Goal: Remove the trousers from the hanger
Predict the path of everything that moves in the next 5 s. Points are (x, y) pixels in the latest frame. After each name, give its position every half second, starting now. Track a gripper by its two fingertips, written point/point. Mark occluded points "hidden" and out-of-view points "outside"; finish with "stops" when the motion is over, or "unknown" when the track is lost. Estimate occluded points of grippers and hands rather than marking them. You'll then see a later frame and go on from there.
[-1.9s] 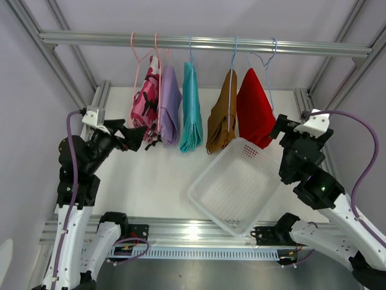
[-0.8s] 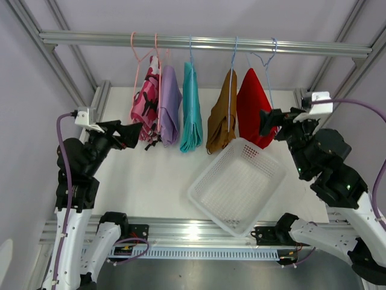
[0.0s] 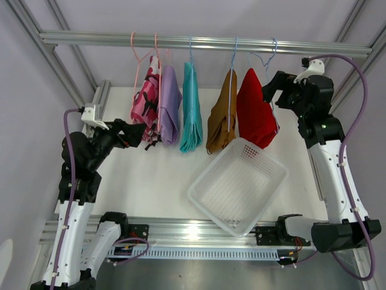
red trousers: (255, 112) (255, 112) (255, 112) (254, 112) (253, 113) (252, 114) (255, 117) (261, 121) (261, 118) (265, 115) (265, 115)
blue wire hanger: (265, 86) (265, 86) (265, 86) (264, 86) (262, 86) (262, 86) (265, 87) (271, 88) (275, 86) (283, 86) (285, 85)
white plastic basket: (238, 187) (238, 187) (238, 187) (237, 187) (236, 188) (232, 189) (226, 189) stops
robot's left gripper: (126, 122)/(145, 123) (130, 123)/(149, 125) (132, 122)/(150, 125) (133, 122)/(151, 125) (135, 122)/(152, 125) (135, 123)/(152, 126) (137, 123)/(153, 126) (138, 123)/(154, 126) stops
robot's right gripper: (263, 88)/(285, 92) (254, 89)/(269, 92) (255, 87)/(264, 89) (254, 85)/(259, 87) (254, 90)/(255, 91) (256, 85)/(256, 85) (260, 86)/(260, 86) (264, 89)/(264, 89) (268, 86)/(268, 86) (277, 85)/(277, 85) (280, 84)/(280, 84)

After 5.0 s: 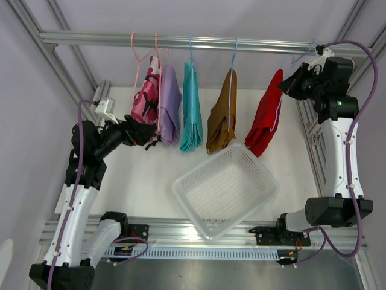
red trousers: (265, 115) (264, 118) (265, 120) (280, 119) (275, 124) (265, 132) (264, 133) (264, 133) (265, 134) (266, 138) (268, 139)
blue wire hanger: (285, 85) (284, 86) (283, 86) (297, 79) (292, 84) (276, 97) (275, 97) (274, 98) (277, 101) (274, 105) (273, 109)
robot's left gripper: (140, 124)/(156, 126) (141, 124)/(157, 126) (142, 125)/(157, 127) (142, 125)/(157, 127) (143, 125)/(158, 127) (158, 133)/(174, 138) (175, 141)/(195, 150) (218, 153)/(238, 168) (239, 134)/(263, 148) (249, 135)/(273, 148) (247, 125)/(271, 135)
robot's right gripper: (280, 84)/(280, 84) (280, 84)/(280, 84) (284, 84)/(284, 84) (297, 73)/(297, 73) (292, 81)/(292, 81) (275, 92)/(275, 92) (274, 91)/(274, 91) (274, 93)/(274, 93) (277, 96)/(277, 96) (273, 100)/(273, 100) (271, 104)/(271, 104)

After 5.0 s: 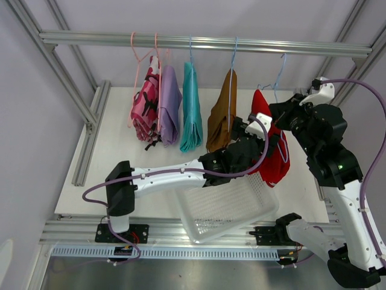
red trousers: (268, 140) (263, 139) (261, 138) (262, 136) (260, 138) (255, 135) (254, 132) (255, 129) (246, 122) (215, 126) (204, 150)
blue wire hanger: (273, 109) (273, 109) (274, 109) (277, 110) (279, 117) (278, 116) (276, 121) (273, 130) (271, 139) (274, 144) (275, 146)
white plastic basket: (224, 196) (223, 196) (223, 196) (222, 196) (221, 197) (218, 198) stops
robot's left gripper: (247, 125)/(271, 135) (257, 126)/(270, 131) (265, 129)/(267, 130) (271, 127)/(271, 127) (267, 129)/(267, 129) (263, 127)/(263, 127) (260, 124)/(260, 124) (271, 112)/(271, 112) (247, 102)/(247, 102) (213, 106)/(213, 106) (191, 140)/(191, 140)
robot's right gripper: (271, 104)/(271, 104) (271, 105)/(271, 105) (270, 104)/(270, 104) (275, 104)/(275, 104) (277, 112)/(277, 112) (277, 111)/(277, 111) (276, 112)/(276, 112) (272, 130)/(272, 130) (274, 134)/(274, 134) (276, 140)/(276, 140) (277, 142)/(277, 142)

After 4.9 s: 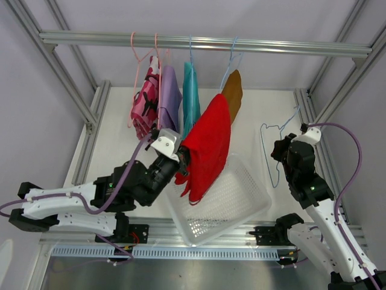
red trousers: (206, 148) (197, 158) (188, 166) (196, 171) (207, 182) (217, 190) (225, 194) (227, 197) (228, 199) (228, 202) (229, 204)
robot's left gripper: (196, 139)/(196, 139) (184, 150)/(184, 150) (173, 156)/(173, 156) (180, 164)/(180, 164) (205, 179)/(205, 179) (222, 197)/(222, 197) (219, 203)/(240, 218) (220, 203)/(243, 221) (207, 176)/(231, 183) (234, 206)/(255, 214) (220, 201)/(242, 209)

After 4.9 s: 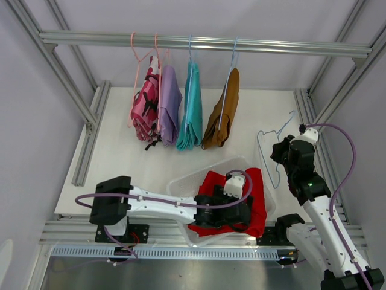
blue wire hanger: (273, 149) (274, 145) (279, 129) (277, 117) (275, 108) (272, 99) (277, 97) (280, 95) (273, 89) (271, 87) (269, 84)
robot's left gripper: (226, 203)/(248, 211) (213, 187)/(236, 199) (156, 131)/(182, 136) (161, 119)/(186, 124) (148, 119)/(171, 121) (150, 120)/(172, 122) stops
robot's right gripper: (275, 145)/(275, 145) (275, 142)/(275, 142) (282, 126)/(282, 126) (278, 118)/(278, 118) (275, 96)/(275, 96) (272, 95)/(272, 95) (279, 93)/(279, 93) (283, 92)/(283, 92) (274, 86)/(274, 86) (269, 88)/(269, 88) (260, 102)/(274, 104)

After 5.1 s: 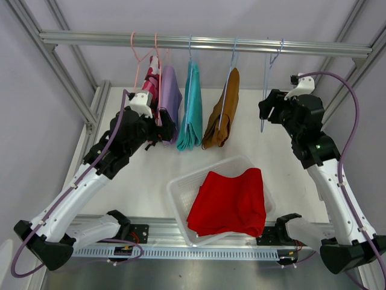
blue wire hanger: (229, 83) (229, 83) (229, 83) (229, 83) (229, 83) (229, 83) (227, 85) (225, 84) (224, 82) (223, 79) (227, 74)
robot's right gripper: (260, 103)/(276, 104) (273, 100)/(291, 102) (246, 84)/(262, 82) (217, 94)/(232, 90) (213, 94)/(227, 91) (215, 96)/(224, 94) (215, 92)/(216, 92) (215, 92)/(215, 92) (214, 89)/(214, 89) (216, 87)/(216, 87) (225, 80)/(225, 80)

